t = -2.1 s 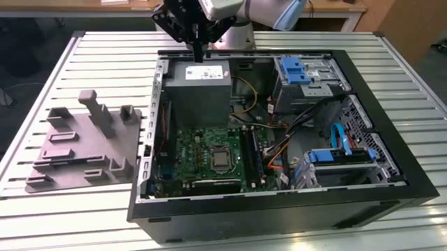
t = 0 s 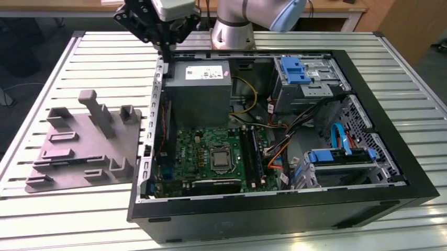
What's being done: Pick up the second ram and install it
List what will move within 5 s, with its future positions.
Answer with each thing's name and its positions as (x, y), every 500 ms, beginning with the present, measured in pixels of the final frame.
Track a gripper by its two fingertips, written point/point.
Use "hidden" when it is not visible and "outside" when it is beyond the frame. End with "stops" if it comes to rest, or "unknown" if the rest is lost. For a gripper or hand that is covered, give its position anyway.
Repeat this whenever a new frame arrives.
gripper: (169, 64)/(169, 64) (160, 65)/(160, 65) (151, 67)/(151, 67) (144, 69)/(143, 69) (138, 70)/(137, 70) (133, 71)/(132, 71) (128, 71)/(127, 71) (123, 72)/(123, 72) (118, 73)/(118, 73) (117, 74)/(116, 74) (114, 74)/(114, 74)

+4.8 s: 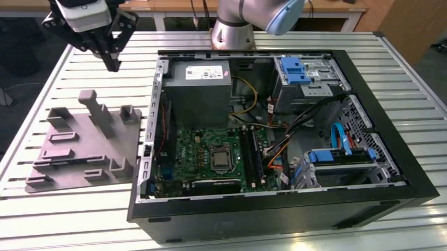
gripper: (115, 74)/(115, 74) (113, 74)/(113, 74) (109, 75)/(109, 75) (106, 76)/(106, 76) (103, 77)/(103, 77) (100, 78)/(100, 78) (98, 79)/(98, 79) (95, 80)/(95, 80) (91, 81)/(90, 81) (85, 83)/(85, 83) (80, 83)/(80, 83)

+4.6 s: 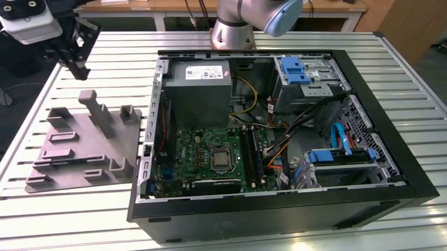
gripper: (84, 83)/(84, 83) (79, 84)/(79, 84) (75, 84)/(74, 84) (71, 85)/(70, 85) (67, 86)/(66, 86) (63, 86)/(63, 86) (59, 87)/(59, 87) (54, 88)/(54, 88) (50, 88)/(49, 88) (46, 89)/(46, 89) (43, 89)/(42, 89)

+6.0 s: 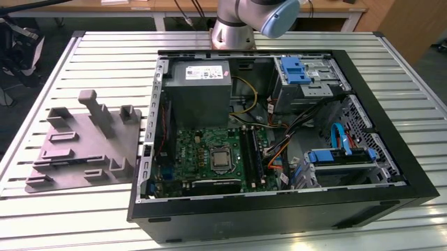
gripper: (36, 91)/(36, 91) (34, 91)/(33, 91) (31, 92)/(31, 92) (29, 95)/(28, 95) (27, 99)/(26, 99) (30, 103)/(29, 103) (30, 104)/(30, 104) (31, 104)/(30, 104) (32, 106)/(32, 106) (33, 110)/(33, 110) (35, 113)/(34, 113)

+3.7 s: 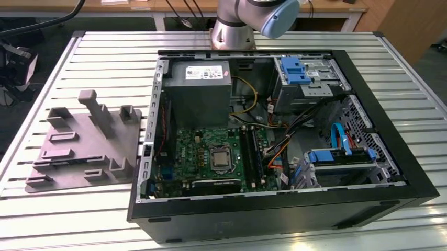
gripper: (31, 105)/(31, 105) (32, 107)/(32, 107) (34, 111)/(34, 111) (35, 114)/(35, 114) (36, 116)/(36, 116) (37, 118)/(37, 118) (38, 120)/(38, 120) (39, 121)/(39, 121) (40, 123)/(40, 123) stops

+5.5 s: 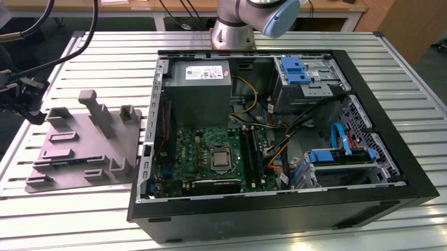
gripper: (43, 127)/(42, 127) (44, 128)/(43, 128) (44, 130)/(44, 130) (45, 131)/(45, 131) (46, 132)/(45, 132) (46, 133)/(46, 133) (47, 135)/(46, 135) (47, 136)/(47, 136) (47, 138)/(47, 138) stops

